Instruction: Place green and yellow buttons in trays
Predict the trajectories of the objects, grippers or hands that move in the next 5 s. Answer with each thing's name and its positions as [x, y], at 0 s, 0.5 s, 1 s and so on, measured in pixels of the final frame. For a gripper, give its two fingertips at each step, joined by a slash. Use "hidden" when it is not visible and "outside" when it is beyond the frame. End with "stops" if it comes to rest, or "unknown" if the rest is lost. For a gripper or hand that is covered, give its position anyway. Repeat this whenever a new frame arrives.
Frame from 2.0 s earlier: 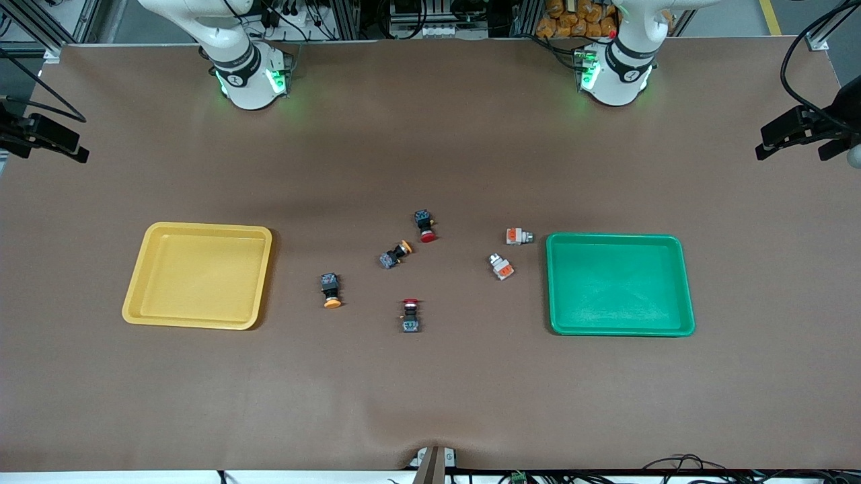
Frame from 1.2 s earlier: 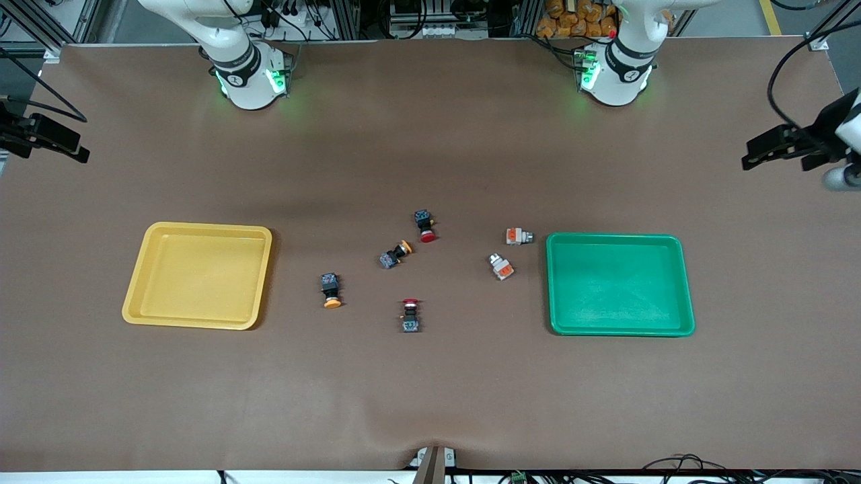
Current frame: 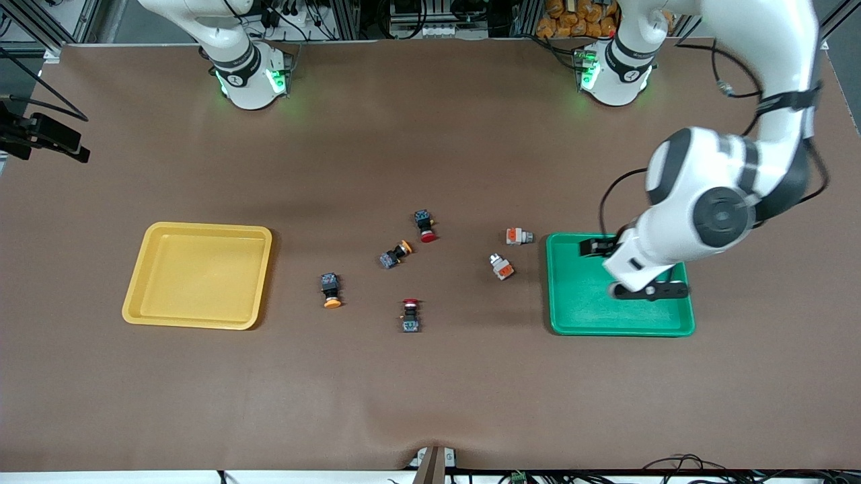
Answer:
white and orange button: [500, 266] [500, 266] [500, 266] [500, 266] [500, 266] hidden hidden [549, 272] hidden hidden hidden
yellow-capped black button: [331, 290] [331, 290] [331, 290] [331, 290] [331, 290] [331, 290] [331, 290] [331, 290] [314, 294] [288, 300] [261, 304]
robot's left gripper: [590, 253]/[632, 252] [532, 271]/[570, 265] [497, 281]/[531, 272] [494, 285]/[528, 275] [492, 286]/[522, 278] [486, 282]/[512, 274] [490, 278]/[504, 274] [525, 283]/[540, 279] [553, 283]/[568, 279] [565, 285]/[580, 281] [554, 287]/[588, 280]
robot's right gripper: [32, 155]/[86, 158] [39, 166]/[93, 168] [84, 198]/[132, 199] [175, 244]/[212, 249] [275, 276]/[308, 283] [305, 288]/[339, 288] [314, 286]/[348, 281] [316, 283]/[349, 278] [319, 285]/[343, 281] [313, 292]/[328, 290] [252, 294]/[267, 293]

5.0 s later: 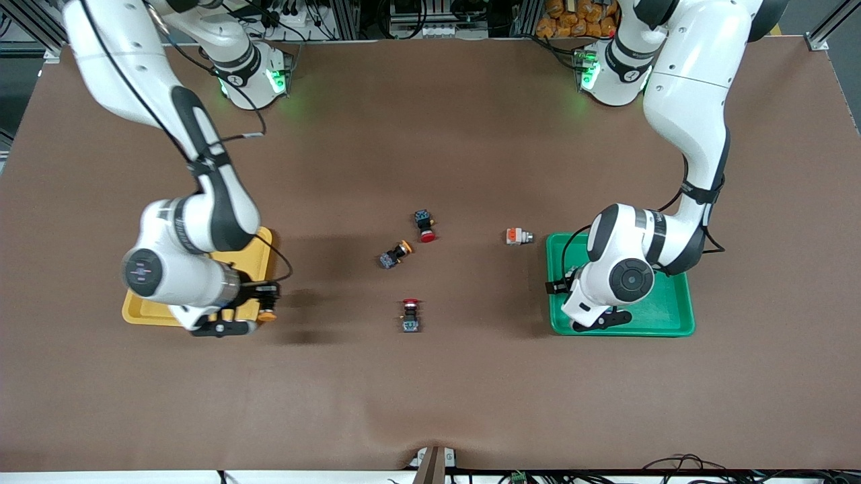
yellow-capped black button: [265, 305] [223, 297] [180, 290] [161, 286] hidden [161, 286] stops
yellow-capped black button: [396, 254] [396, 254] [396, 254] [396, 254] [396, 254] [396, 254] [396, 254] [396, 254] [396, 254] [395, 254] [377, 256]
robot's left gripper: [556, 286]/[587, 280] [526, 280]/[561, 271] [500, 255]/[535, 252] [498, 246]/[533, 245] [500, 238]/[535, 237] [500, 239]/[534, 238] [503, 240]/[529, 239] [516, 238]/[541, 237] [591, 257]/[616, 257] [610, 285]/[634, 286] [604, 293]/[634, 293]
robot's right gripper: [259, 295]/[275, 294] [184, 289]/[199, 286] [138, 278]/[156, 274] [182, 285]/[215, 279] [229, 279]/[261, 282] [290, 269]/[322, 283] [351, 251]/[380, 270] [369, 244]/[397, 265] [378, 245]/[403, 267] [382, 246]/[402, 264] [372, 256]/[384, 266]

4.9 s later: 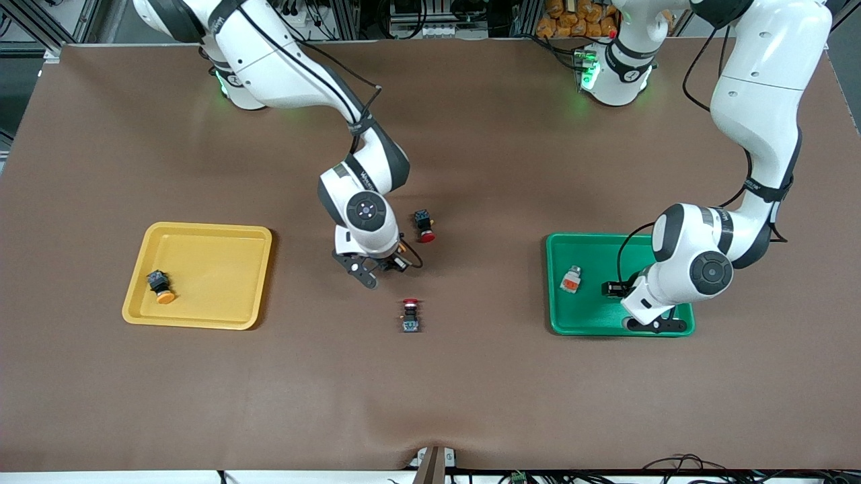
yellow-capped black button: [391, 253] [330, 266] [250, 276] [215, 277] stops
robot's left gripper: [608, 293]/[633, 293] [610, 302]/[647, 302] [643, 303]/[685, 302] [671, 260]/[722, 259] [687, 200]/[744, 199] [720, 177]/[779, 177] [726, 176]/[785, 178] [736, 169]/[795, 173] stops
robot's right gripper: [381, 254]/[393, 263] [323, 266]/[337, 275] [244, 274]/[261, 278] [201, 276]/[218, 276] [161, 277]/[200, 275] [124, 244]/[167, 240] [69, 185]/[119, 179] [30, 151]/[85, 151] stops

